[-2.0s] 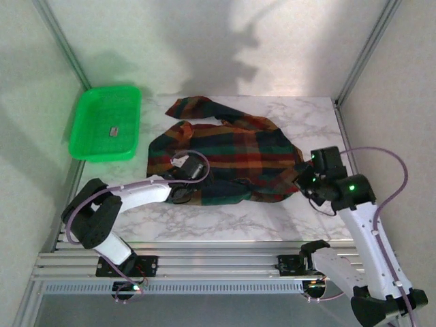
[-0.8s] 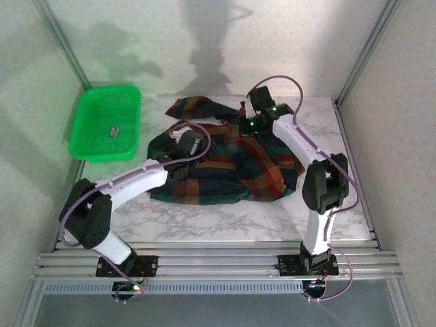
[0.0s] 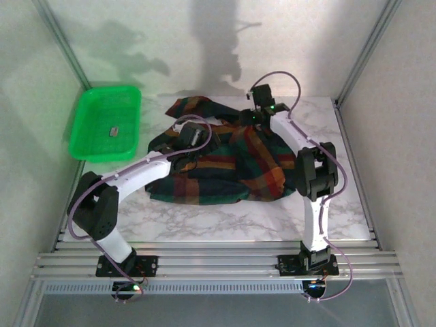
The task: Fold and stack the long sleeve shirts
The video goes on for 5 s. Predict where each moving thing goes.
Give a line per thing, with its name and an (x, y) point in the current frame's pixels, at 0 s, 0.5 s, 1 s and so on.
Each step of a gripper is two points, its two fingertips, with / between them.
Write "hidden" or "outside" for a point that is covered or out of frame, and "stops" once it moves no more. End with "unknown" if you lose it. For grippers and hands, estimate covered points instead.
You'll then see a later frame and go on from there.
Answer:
plaid long sleeve shirt: (222, 157) (222, 157) (220, 159) (216, 160) (213, 161) stops
robot's left gripper: (193, 150)/(214, 140) (191, 167)/(211, 158) (180, 184)/(200, 174) (170, 187)/(191, 177) (171, 189)/(192, 179) (171, 177)/(192, 166) (202, 141)/(222, 132) (196, 136)/(215, 126) (189, 147)/(208, 136) (170, 163)/(188, 148) (166, 170)/(182, 153)
robot's right gripper: (245, 119)/(258, 117) (269, 164)/(284, 169) (274, 179)/(279, 181) (283, 168)/(284, 169) (282, 192)/(288, 196) (287, 183)/(297, 193) (262, 122)/(270, 133) (250, 120)/(255, 130) (250, 114)/(250, 115) (226, 129)/(227, 129) (213, 206)/(221, 203)

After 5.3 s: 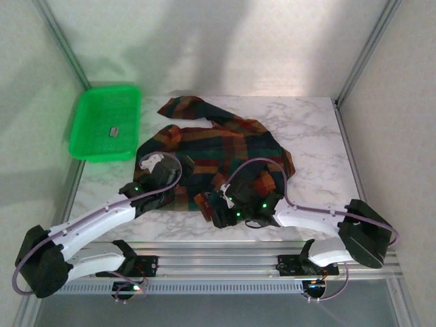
robot's left gripper: (171, 178)/(187, 162) (188, 204)/(206, 190) (203, 229)/(219, 214) (208, 214)/(218, 201) (215, 208)/(215, 208) (209, 186)/(209, 186) (184, 193)/(184, 193) (163, 196)/(163, 196) (162, 192)/(162, 192) (168, 185)/(168, 185) (170, 181)/(170, 181)
robot's right gripper: (214, 219)/(225, 215) (238, 200)/(258, 198) (245, 190)/(265, 191) (249, 192)/(270, 192) (252, 191)/(272, 192) (256, 179)/(277, 182) (254, 172)/(274, 176) (254, 175)/(269, 179) (255, 186)/(263, 188) (265, 185)/(273, 186) (275, 197)/(283, 199)

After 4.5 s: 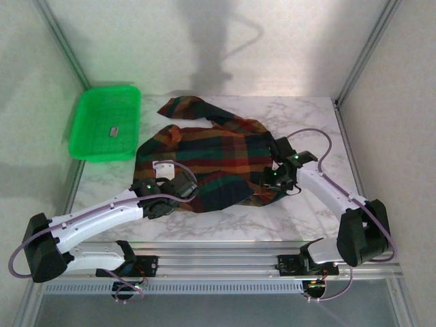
robot's left gripper: (168, 185)/(168, 185) (170, 182)/(170, 182) (173, 177)/(173, 177) (172, 177)/(172, 177) (169, 179)/(169, 179) (177, 180)/(177, 180) (177, 186)/(177, 186) (173, 188)/(173, 188) (175, 185)/(175, 185) (176, 171)/(176, 171) (170, 175)/(170, 175)
robot's right gripper: (265, 185)/(273, 186) (275, 197)/(283, 199) (278, 194)/(287, 200) (278, 193)/(282, 195) (289, 199)/(289, 199) (280, 196)/(287, 202) (280, 198)/(282, 200) (287, 201)/(287, 201) (291, 197)/(296, 202) (269, 164)/(274, 170) (251, 184)/(252, 184)

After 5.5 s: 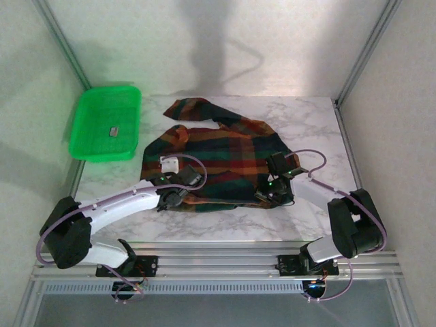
plaid long sleeve shirt: (217, 163) (217, 163) (217, 162) (224, 167) (231, 173) (238, 179) (239, 180) (239, 180) (239, 179) (239, 178) (239, 176)
robot's left gripper: (165, 180)/(165, 180) (161, 174)/(161, 174) (138, 178)/(164, 168) (172, 190)/(189, 179) (163, 202)/(178, 189) (166, 149)/(186, 133) (194, 130)/(211, 129) (197, 143)/(207, 142) (201, 145)/(207, 143) (198, 123)/(200, 123) (176, 122)/(188, 119)
robot's right gripper: (258, 196)/(258, 196) (256, 195)/(256, 195) (254, 194)/(254, 195) (254, 194)/(254, 195) (263, 200)/(263, 200) (275, 179)/(288, 188) (270, 143)/(282, 147) (261, 148)/(272, 152) (260, 155)/(270, 158) (272, 164)/(274, 165) (272, 163)/(278, 165)

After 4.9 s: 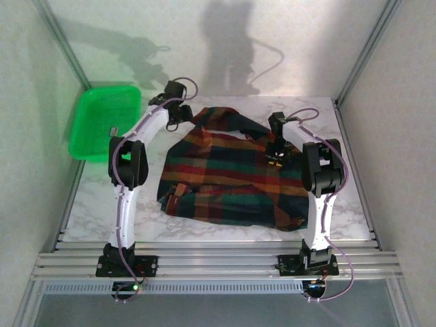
robot's left gripper: (179, 119)/(189, 117) (183, 137)/(192, 134) (186, 138)/(194, 138) (174, 138)/(174, 138) (172, 120)/(186, 115) (178, 131)/(191, 125) (175, 140)/(189, 133) (174, 129)/(188, 124) (177, 131)/(189, 129) (179, 131)/(189, 131) (183, 127)/(194, 126)
robot's right gripper: (273, 164)/(277, 165) (269, 160)/(277, 163) (269, 160)/(276, 162) (269, 160)/(275, 162) (262, 139)/(274, 143) (269, 123)/(281, 122) (266, 131)/(277, 127) (267, 137)/(277, 133) stops

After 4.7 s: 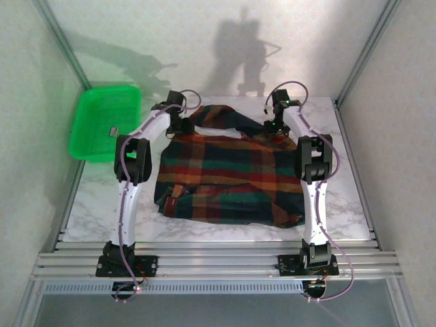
plaid long sleeve shirt: (236, 176) (236, 176) (236, 176) (235, 175) (235, 172) (237, 170) (238, 168) stops
robot's left gripper: (179, 131)/(191, 130) (185, 129)/(194, 129) (190, 133)/(192, 133) (185, 130)/(185, 130) (182, 128)/(182, 128) (181, 123)/(186, 121) (190, 121)/(201, 119) (196, 128)/(199, 128) (191, 124)/(191, 124) (189, 124)/(189, 124) (187, 127)/(187, 127)
robot's right gripper: (269, 135)/(278, 132) (269, 135)/(278, 132) (269, 135)/(278, 132) (271, 130)/(271, 130) (277, 123)/(277, 123) (279, 117)/(279, 117) (278, 118)/(278, 118) (275, 118)/(275, 118) (277, 121)/(277, 121) (279, 121)/(279, 121) (285, 136)/(285, 136)

